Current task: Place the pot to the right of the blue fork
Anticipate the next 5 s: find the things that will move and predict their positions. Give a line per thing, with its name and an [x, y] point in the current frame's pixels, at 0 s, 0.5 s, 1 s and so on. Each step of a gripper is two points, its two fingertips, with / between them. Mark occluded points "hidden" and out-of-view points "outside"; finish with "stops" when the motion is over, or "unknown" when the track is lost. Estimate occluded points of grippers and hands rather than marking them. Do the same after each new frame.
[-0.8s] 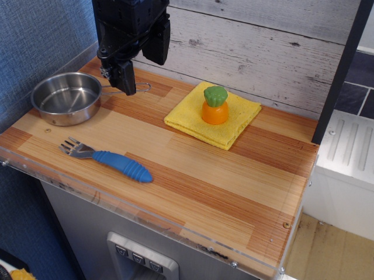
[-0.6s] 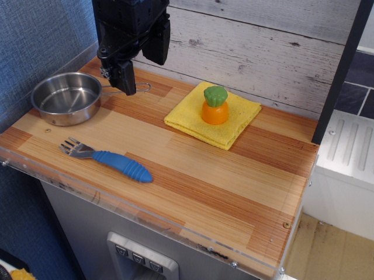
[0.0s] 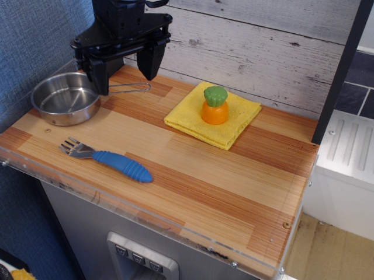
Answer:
silver pot with wire handle: [68, 99] [68, 99] [68, 99] [68, 99] [68, 99] [67, 98] [66, 97] [65, 97] [64, 99] [68, 79] [94, 59]
black robot gripper: [104, 94]/[150, 80] [64, 87]/[118, 88] [53, 77]/[99, 93] [54, 82]/[95, 104] [57, 86]/[94, 107] [65, 94]/[92, 109] [73, 102]/[90, 112] [81, 109]/[89, 114] [82, 113]/[88, 117] [89, 94]/[95, 98] [117, 76]/[124, 80]

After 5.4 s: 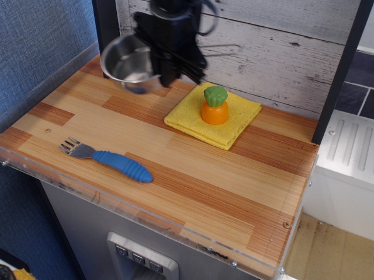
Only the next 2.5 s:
silver pot with wire handle: [138, 63] [181, 100] [204, 141] [221, 171] stops
black robot gripper: [160, 82]/[167, 86] [200, 128]/[207, 134] [218, 171]/[223, 178] [230, 203]/[235, 211] [228, 198]/[237, 216] [224, 186]/[244, 225]

